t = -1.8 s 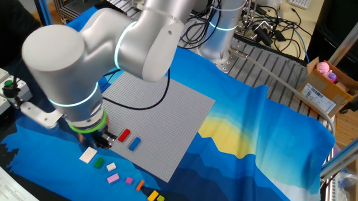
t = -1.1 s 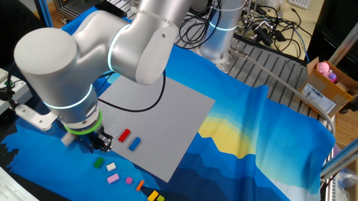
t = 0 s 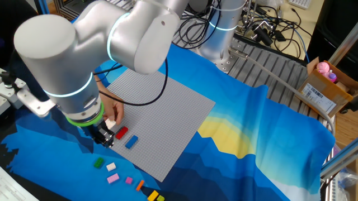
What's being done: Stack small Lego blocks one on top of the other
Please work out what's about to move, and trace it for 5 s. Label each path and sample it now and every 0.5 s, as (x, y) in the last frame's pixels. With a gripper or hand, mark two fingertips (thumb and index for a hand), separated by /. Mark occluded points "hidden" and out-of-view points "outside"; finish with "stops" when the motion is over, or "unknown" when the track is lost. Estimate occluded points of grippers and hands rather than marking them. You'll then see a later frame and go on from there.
large white Lego brick: (109, 124) hidden hidden hidden (109, 131) (108, 132) (107, 132) (107, 132) hidden hidden hidden
human hand: (104, 119)/(117, 124) (105, 123)/(117, 125) (105, 125)/(119, 126) (105, 125)/(119, 126) (105, 126)/(118, 127) (104, 127)/(118, 127) (104, 127)/(118, 127) (104, 127)/(118, 127) (104, 127)/(118, 127) stops
gripper: (107, 146)/(98, 140) (111, 142)/(102, 135) (110, 136)/(100, 129) (110, 137)/(101, 131) (111, 137)/(102, 131) (109, 136)/(104, 133) (111, 137)/(102, 131) (111, 137)/(102, 131) (109, 136)/(104, 133) (111, 137)/(102, 131) (111, 138)/(102, 132)

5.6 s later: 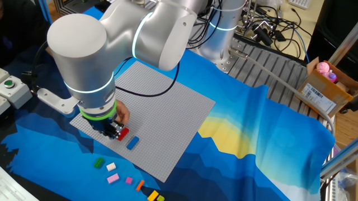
human hand: (109, 123)/(123, 125) outside (87, 123)/(100, 121) (74, 120)/(88, 124) stops
gripper: (110, 137)/(103, 133) (115, 137)/(108, 133) (130, 141)/(124, 136) (145, 147)/(139, 142) (153, 150)/(147, 145) (153, 153)/(147, 148) (154, 153)/(147, 148) (154, 153)/(148, 148) stops

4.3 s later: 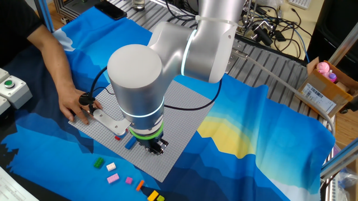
gripper: (155, 153)/(148, 148) (155, 153)/(148, 148) (158, 153)/(149, 146) (158, 151)/(151, 146) (154, 150)/(154, 150) stops

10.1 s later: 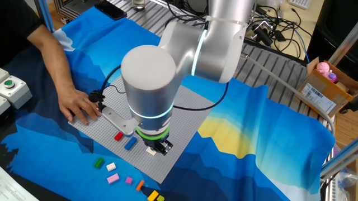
green Lego brick: (99, 162) (99, 162) (99, 162) (99, 162) (99, 162) (99, 162) hidden (133, 122) (133, 138) (133, 139) hidden
human hand: (73, 122)/(88, 125) (73, 122)/(88, 125) (73, 122)/(88, 125) (73, 122)/(88, 125) (75, 118)/(90, 124) (85, 147)/(100, 151) outside (129, 119)/(137, 121) (129, 135)/(137, 138) (118, 123)/(128, 124) (95, 117)/(108, 118)
gripper: (155, 150)/(155, 150) (158, 144)/(158, 144) (157, 146)/(157, 146) (151, 155)/(146, 152) (142, 151)/(137, 147) (127, 153)/(122, 149) (119, 154)/(114, 150) (120, 152)/(116, 149) (124, 148)/(119, 145) (126, 147)/(121, 144) (132, 141)/(128, 138)

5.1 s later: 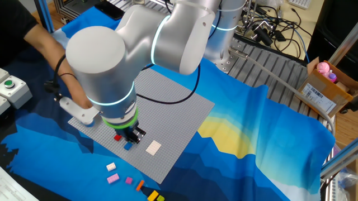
human hand: (89, 116)/(103, 117) (85, 121)/(98, 118) (85, 123)/(99, 120) stops

